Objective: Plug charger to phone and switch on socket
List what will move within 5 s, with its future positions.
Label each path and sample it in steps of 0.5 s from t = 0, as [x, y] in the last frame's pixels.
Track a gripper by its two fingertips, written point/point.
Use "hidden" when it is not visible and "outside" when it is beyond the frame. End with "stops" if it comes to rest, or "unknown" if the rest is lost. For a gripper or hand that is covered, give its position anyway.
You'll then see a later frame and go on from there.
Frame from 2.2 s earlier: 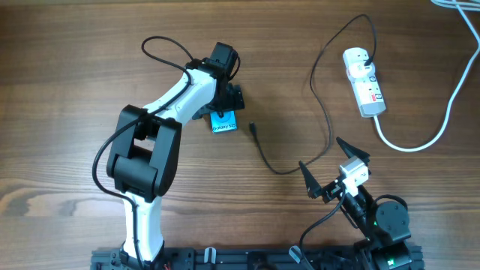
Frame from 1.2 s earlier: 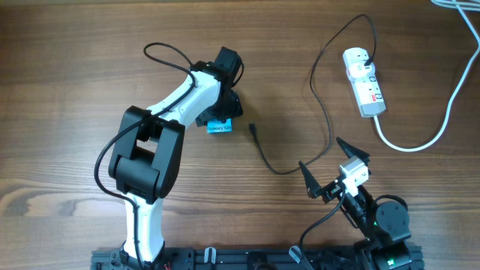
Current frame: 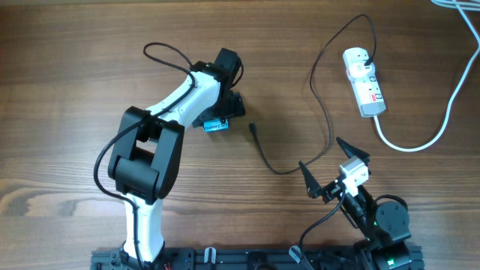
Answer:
robot's left gripper: [202, 121]/[234, 114] [209, 119]/[241, 115] [208, 120]/[236, 114] [203, 115]/[233, 108] [204, 114]/[234, 107] [204, 114]/[234, 106] [203, 114]/[234, 106] [188, 101]/[220, 89] [197, 113]/[229, 105] [196, 114]/[223, 107] [199, 115]/[224, 110]

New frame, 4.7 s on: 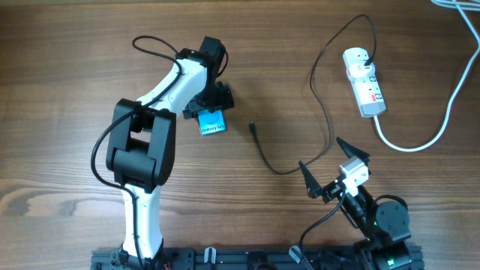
blue Galaxy phone: [210, 113] [211, 113] [211, 113] [214, 114] [226, 107] [226, 107] [227, 107] [230, 108] [234, 109] [234, 108] [234, 103]
robot's left gripper: [196, 115]/[226, 108] [201, 115]/[223, 110] [202, 115]/[222, 111] [202, 115]/[223, 110] [218, 113]/[237, 104] [219, 113]/[238, 104] [219, 113]/[239, 105] [224, 115]/[244, 107] [227, 117]/[247, 109] [226, 116]/[246, 108] [224, 117]/[251, 107]
robot's right gripper: [301, 162]/[336, 139] [301, 162]/[336, 139] [301, 162]/[336, 139] [301, 162]/[336, 139] [300, 163]/[334, 137] [306, 163]/[340, 135] [270, 118]/[294, 101] [250, 121]/[263, 121] [231, 125]/[237, 125] [237, 128]/[238, 128] [237, 124]/[237, 124]

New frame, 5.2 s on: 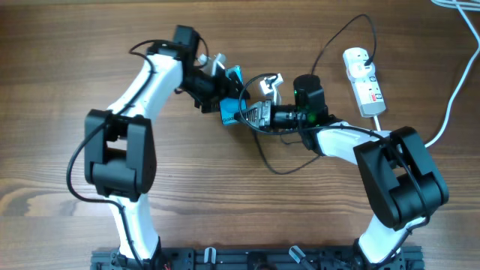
blue Galaxy phone: [233, 96] [232, 83] [236, 86] [235, 89] [235, 93] [233, 93] [234, 96] [233, 94] [210, 92] [204, 97] [212, 100]
robot's left gripper: [231, 106]/[249, 96] [237, 81]/[240, 74] [246, 82]/[248, 76] [253, 84]/[254, 83] [250, 92]/[250, 92] [249, 91]/[250, 91] [248, 95]/[251, 92] [249, 94]/[250, 93] [221, 90]/[222, 90] [216, 96]/[216, 95] [224, 99]/[225, 99]
robot's right gripper: [235, 117]/[236, 117] [232, 108]/[232, 109] [232, 113]/[232, 113] [232, 115]/[232, 115] [232, 113]/[234, 119] [235, 116]/[235, 116] [238, 117]/[238, 118] [240, 115]/[240, 116] [243, 102]/[243, 112] [243, 109]/[248, 115] [275, 127]/[299, 131]

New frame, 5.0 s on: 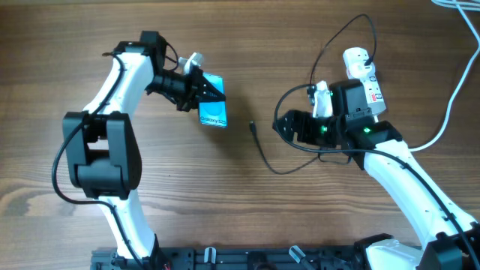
blue Galaxy phone: [212, 100] [224, 103] [222, 103] [210, 79] [201, 83] [200, 87] stops
robot's left gripper: [224, 99]/[225, 99] [235, 104]/[236, 103] [232, 103]/[233, 103] [220, 77]/[221, 77] [209, 81]/[209, 81] stops
robot's right gripper: [275, 127]/[299, 131] [267, 145]/[295, 143] [271, 156]/[293, 152] [267, 138]/[274, 137] [256, 135]/[266, 133] [259, 137]/[260, 137] [254, 140]/[259, 139] [266, 146]/[266, 146] [261, 140]/[270, 137] [261, 139]/[267, 137] [262, 138]/[266, 136]

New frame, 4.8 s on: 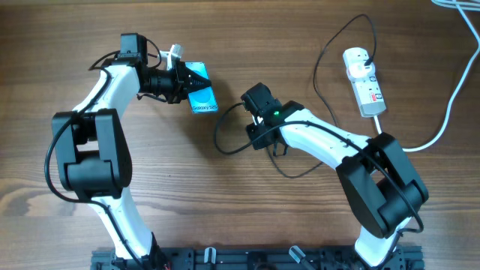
blue Galaxy phone: [200, 88] [200, 88] [200, 88] [199, 85] [197, 81] [196, 83] [196, 83] [196, 81] [198, 77] [203, 76] [211, 78]
black charger cable plug: hidden hidden hidden hidden hidden hidden hidden hidden [256, 128] [230, 124] [211, 123]
robot's left gripper: [210, 85]/[210, 84] [210, 85]/[210, 84] [210, 85]/[210, 84] [212, 78]/[212, 78] [207, 78]/[207, 78] [207, 79]/[207, 78] [207, 79]/[207, 78] [205, 85]/[205, 84] [209, 71]/[209, 70] [223, 74]/[223, 74] [223, 74]/[223, 74]
robot's right gripper: [260, 135]/[265, 133] [262, 138]/[267, 136] [263, 137]/[264, 136] [249, 144]/[250, 143] [300, 135]/[301, 135] [298, 138]/[307, 137] [298, 137]/[304, 136] [298, 137]/[299, 137] [250, 133]/[250, 133] [235, 126]/[235, 126] [213, 131]/[213, 131]

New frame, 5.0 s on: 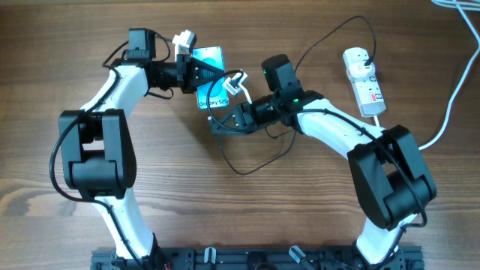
blue Galaxy phone: [211, 78] [211, 78] [208, 76] [201, 75] stops
black charger cable plug: [211, 123] [217, 113] [216, 113] [215, 113] [213, 111] stops
robot's left gripper: [223, 74]/[223, 74] [223, 74]/[223, 73] [220, 73]/[220, 72] [213, 70]/[213, 70] stops
robot's right gripper: [213, 131]/[213, 131] [216, 119]/[216, 119] [216, 120]/[216, 120] [215, 121]/[215, 121] [213, 119]/[213, 119] stops

